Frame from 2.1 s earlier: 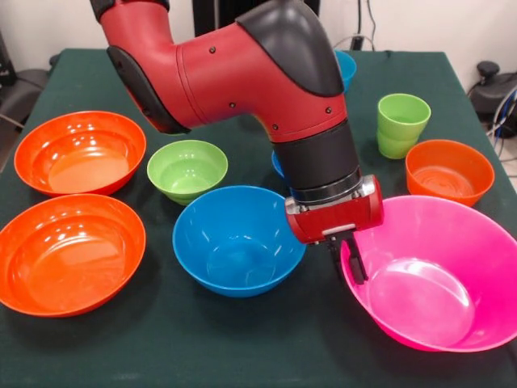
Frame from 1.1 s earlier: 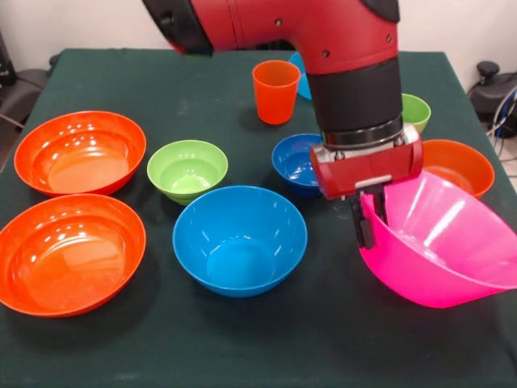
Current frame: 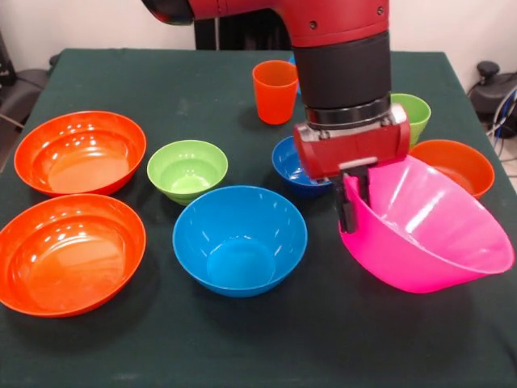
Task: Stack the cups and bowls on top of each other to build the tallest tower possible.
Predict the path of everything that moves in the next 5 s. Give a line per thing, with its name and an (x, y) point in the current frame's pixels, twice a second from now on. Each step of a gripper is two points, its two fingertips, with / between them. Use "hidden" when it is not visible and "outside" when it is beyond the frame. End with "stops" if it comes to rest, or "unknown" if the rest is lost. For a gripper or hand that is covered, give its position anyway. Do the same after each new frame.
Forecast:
large pink bowl: (427, 224) (366, 182) (339, 157) (330, 151) (297, 148) (265, 150) (269, 156) (296, 165) (310, 196) (325, 194) (329, 190)
large blue bowl: (240, 241) (240, 241) (240, 241) (240, 241) (240, 241) (240, 241) (240, 241) (240, 241) (254, 230) (268, 228) (272, 229)
gripper: (373, 231)/(373, 231) (344, 216)/(344, 216) (283, 171)/(283, 171) (265, 149)/(265, 149) (254, 147)/(254, 147) (201, 145)/(201, 145) (179, 151)/(179, 151) (201, 159)/(201, 159) (227, 179)/(227, 179) (240, 195)/(240, 195) (252, 197)/(252, 197)

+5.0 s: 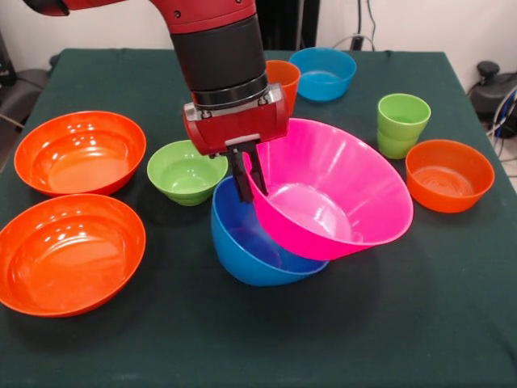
large pink bowl: (329, 190) (329, 190) (323, 190) (308, 190) (302, 189) (304, 190) (290, 188) (263, 184) (250, 189) (251, 203) (252, 204)
large blue bowl: (272, 229) (272, 229) (265, 231) (248, 234) stops
gripper: (259, 197)/(259, 197) (260, 197)/(260, 197) (246, 196)/(246, 196) (226, 191)/(226, 191) (227, 192)/(227, 192) (228, 192)/(228, 192) (208, 188)/(208, 188) (178, 185)/(178, 185) (185, 182)/(177, 184) (203, 178)/(167, 187) (203, 178)/(167, 187)

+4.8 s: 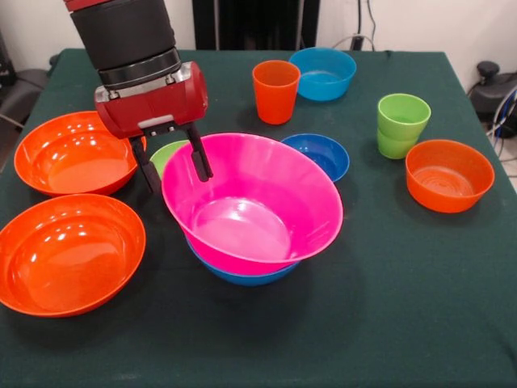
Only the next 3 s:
large pink bowl: (252, 204) (252, 204) (285, 198) (329, 202) (338, 212) (337, 207) (336, 203)
large blue bowl: (246, 232) (246, 232) (270, 223) (295, 219) (300, 226) (299, 222) (298, 218)
gripper: (203, 178)/(167, 187) (204, 178)/(168, 187) (241, 166)/(203, 176) (345, 133)/(309, 143) (377, 122)/(341, 132) (345, 126)/(309, 135) (345, 124)/(309, 132)

